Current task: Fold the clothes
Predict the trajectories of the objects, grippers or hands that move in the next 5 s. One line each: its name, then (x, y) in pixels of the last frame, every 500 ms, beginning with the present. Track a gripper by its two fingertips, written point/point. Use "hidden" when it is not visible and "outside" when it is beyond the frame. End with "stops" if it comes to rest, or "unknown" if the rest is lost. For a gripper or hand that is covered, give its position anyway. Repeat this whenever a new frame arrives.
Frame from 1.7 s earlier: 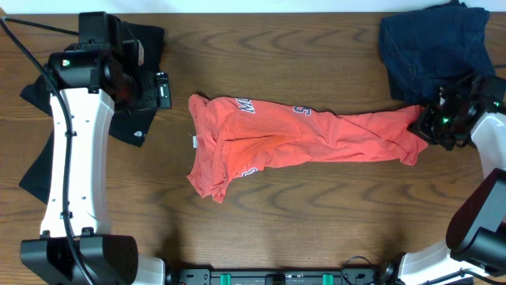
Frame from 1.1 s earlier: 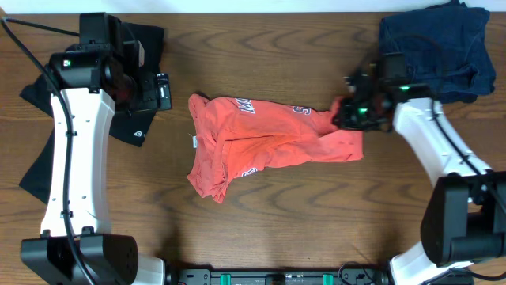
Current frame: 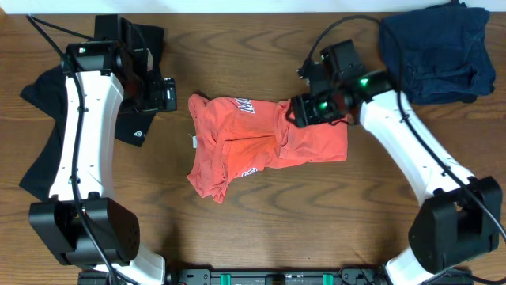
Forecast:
red printed t-shirt: (259, 140) (260, 140) (260, 140) (261, 140) (263, 140) (250, 138) (231, 135) (236, 134) (241, 133) (266, 136) (270, 135)
robot's left gripper: (135, 108)/(176, 104) (170, 123)/(203, 123) (182, 135)/(210, 135) (194, 148)/(218, 151) (215, 143)/(226, 145) (205, 144)/(206, 144) (179, 124)/(180, 124) (178, 132)/(179, 132) (228, 117)/(229, 117) (280, 130)/(281, 130) (273, 126)/(290, 132)
robot's right gripper: (290, 116)/(311, 112) (334, 107)/(362, 106) (340, 107)/(368, 106) (340, 107)/(368, 106) (340, 107)/(368, 106) (343, 110)/(366, 109) (312, 112)/(312, 112) (285, 145)/(285, 145) (286, 144)/(286, 144) (286, 143)/(286, 143) (327, 85)/(327, 85)

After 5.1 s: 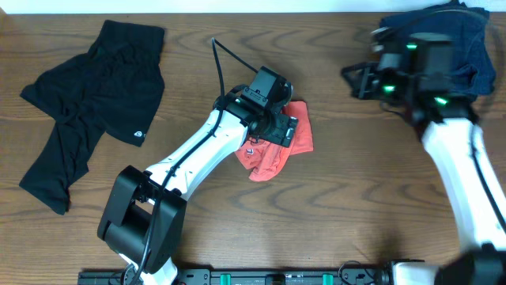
red printed t-shirt: (270, 135) (270, 133) (270, 133) (270, 133) (270, 133) (271, 132) (276, 132) (282, 133) stops
robot's left gripper: (268, 122)/(297, 133) (269, 88)/(307, 104) (166, 61)/(217, 63) (146, 79)/(195, 76) (144, 80)/(193, 76) (144, 82)/(193, 78) (144, 82)/(193, 78) (143, 81)/(191, 78) (121, 82)/(171, 75) (116, 84)/(165, 76) (116, 84)/(166, 76)
robot's right gripper: (343, 71)/(343, 71) (365, 75)/(365, 75) (297, 97)/(306, 95) (249, 124)/(264, 109) (263, 114)/(269, 107) (277, 103)/(277, 103) (313, 95)/(319, 93) (291, 98)/(309, 86) (253, 148)/(269, 127) (270, 139)/(270, 139) (316, 139)/(316, 139)

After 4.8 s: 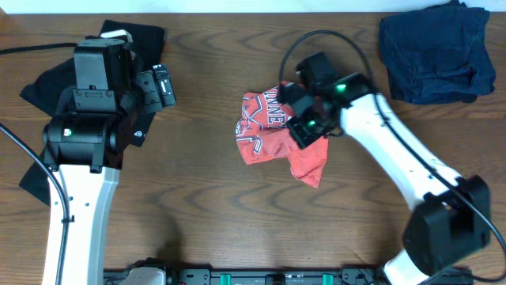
red printed t-shirt: (285, 133) (286, 133) (286, 132) (286, 132) (288, 130) (289, 129) (294, 128) (294, 128) (294, 128) (292, 127) (296, 111)
robot's right gripper: (295, 136)/(295, 136) (324, 156)/(324, 156) (327, 160)/(343, 155) (284, 108)/(301, 99) (283, 99)/(284, 99) (325, 83)/(325, 83) (325, 96)/(356, 97) (317, 106)/(348, 110) (308, 123)/(331, 129) (311, 126)/(312, 126) (314, 106)/(314, 106)

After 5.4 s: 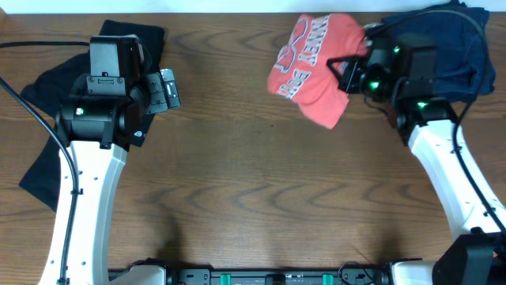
red printed t-shirt: (318, 66) (411, 16) (445, 13) (453, 23) (451, 32) (452, 33) (451, 36) (450, 36) (446, 41) stops
robot's left gripper: (123, 91)/(170, 83) (123, 91)/(170, 84) (123, 91)/(170, 84) (123, 91)/(170, 84) (126, 92)/(173, 85) (126, 92)/(173, 85) (126, 91)/(173, 84) (128, 91)/(173, 84) (132, 93)/(176, 87) stops
robot's right gripper: (334, 58)/(335, 58) (430, 2)/(430, 3) (467, 4)/(467, 5) (464, 23)/(467, 32) (448, 33)/(459, 59) (455, 48)/(489, 65) (478, 14)/outside (458, 8)/(500, 11) (424, 39)/(458, 43) (451, 7)/(493, 12) outside

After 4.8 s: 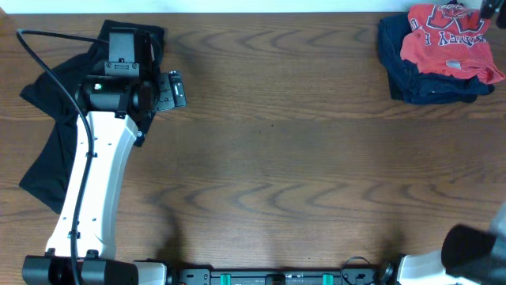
robot's left gripper: (132, 95)/(176, 89) (132, 95)/(176, 89) (132, 95)/(176, 89) (132, 95)/(176, 89) (132, 95)/(176, 89) (132, 95)/(176, 89) (132, 95)/(176, 89) (132, 95)/(176, 89) (132, 95)/(176, 89) (132, 95)/(176, 89) (132, 75)/(176, 69)
robot's right gripper: outside (488, 6)/outside (473, 31)/outside (411, 51)/(473, 38) (385, 94)/(440, 79) (374, 143)/(427, 130) (365, 156)/(414, 145) (356, 164)/(399, 153) stops

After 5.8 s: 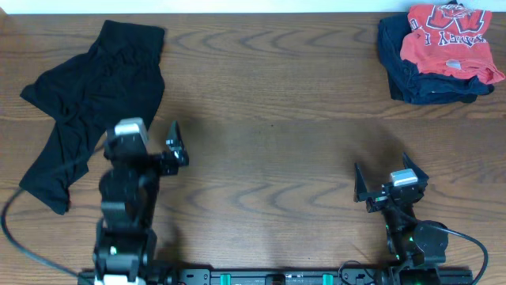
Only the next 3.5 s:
robot's left gripper: (133, 128)/(178, 125) (130, 155)/(174, 152) (131, 159)/(174, 157) (137, 165)/(178, 162) stops

